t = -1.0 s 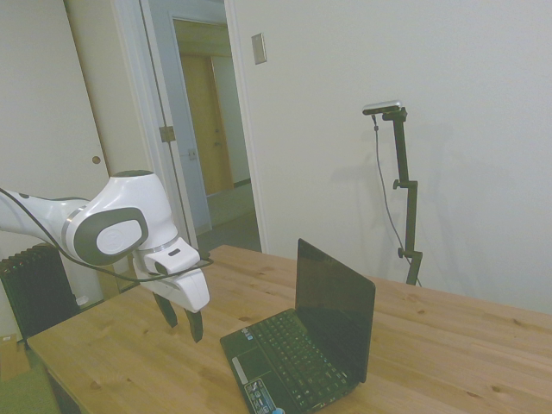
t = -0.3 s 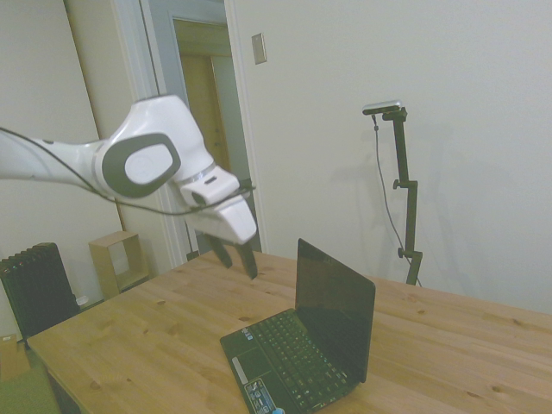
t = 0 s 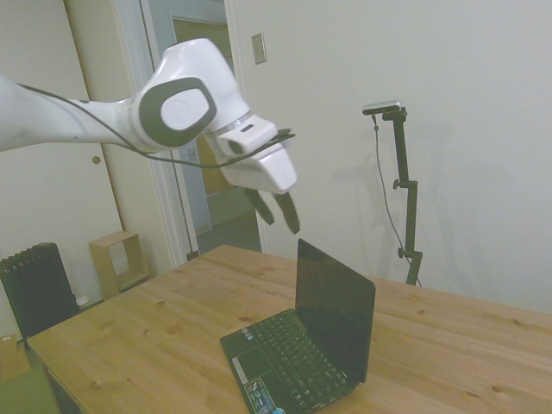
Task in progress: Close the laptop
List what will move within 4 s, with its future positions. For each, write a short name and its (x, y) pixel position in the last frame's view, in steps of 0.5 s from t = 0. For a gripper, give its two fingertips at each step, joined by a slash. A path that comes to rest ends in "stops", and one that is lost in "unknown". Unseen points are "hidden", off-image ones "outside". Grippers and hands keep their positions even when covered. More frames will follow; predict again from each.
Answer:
black laptop: (307, 340) (307, 340) (307, 340) (307, 340) (307, 340) (307, 340) (301, 342) (289, 354) (287, 360)
gripper: (304, 227)/(281, 220) (373, 246)/(347, 232) (387, 277)/(362, 258) (379, 286)/(355, 267) (370, 282)/(355, 269) (360, 278)/(356, 275) (322, 271)/(321, 271) (266, 286)/(266, 286) (250, 336)/(250, 336)

